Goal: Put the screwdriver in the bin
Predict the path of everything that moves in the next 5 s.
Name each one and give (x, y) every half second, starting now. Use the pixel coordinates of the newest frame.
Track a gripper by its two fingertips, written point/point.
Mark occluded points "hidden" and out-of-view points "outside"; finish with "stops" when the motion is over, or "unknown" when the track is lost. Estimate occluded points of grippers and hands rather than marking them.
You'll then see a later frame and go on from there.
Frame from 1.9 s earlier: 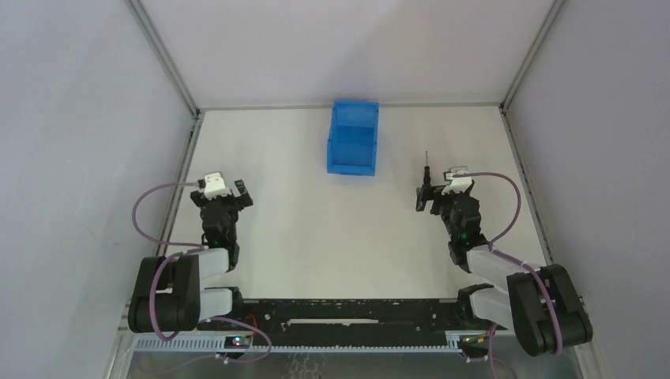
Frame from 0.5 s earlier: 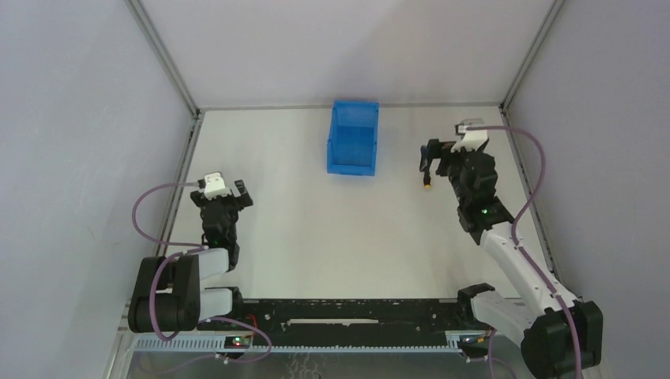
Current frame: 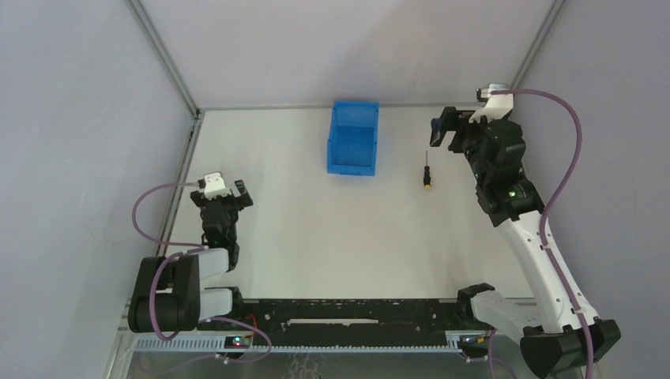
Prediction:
black and orange screwdriver: (427, 171) (427, 171) (427, 171) (427, 171) (427, 171) (427, 170) (436, 140) (449, 112) (417, 112) (385, 112) (366, 116)
right gripper: (434, 144)/(453, 150) (431, 140)/(450, 146) (420, 153)/(438, 155) (414, 172)/(431, 173) (419, 176)/(432, 177) (424, 177)/(431, 177) (433, 150)/(440, 151) (444, 127)/(452, 128) (413, 127)/(420, 127) (381, 127)/(389, 127) (362, 130)/(369, 130)

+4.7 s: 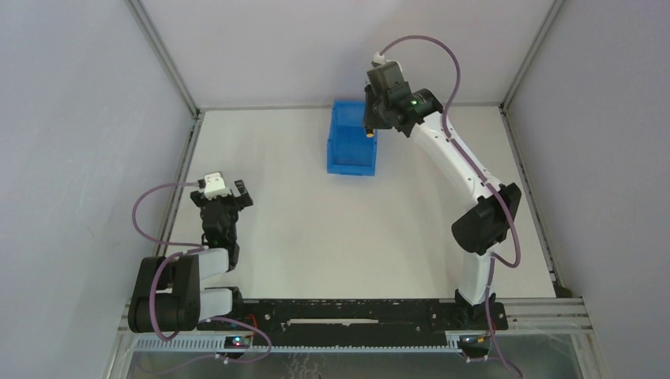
black and orange screwdriver: (370, 112) (362, 120) (355, 128) (351, 139) (350, 147) stops
right gripper: (366, 127)/(374, 127) (358, 132)/(366, 132) (351, 139)/(358, 139) (348, 149)/(355, 149) (346, 154)/(356, 155) (341, 151)/(358, 153) (341, 137)/(358, 139) (341, 127)/(359, 128) (366, 129)/(385, 131) (416, 132)/(435, 137) (443, 130)/(462, 135)

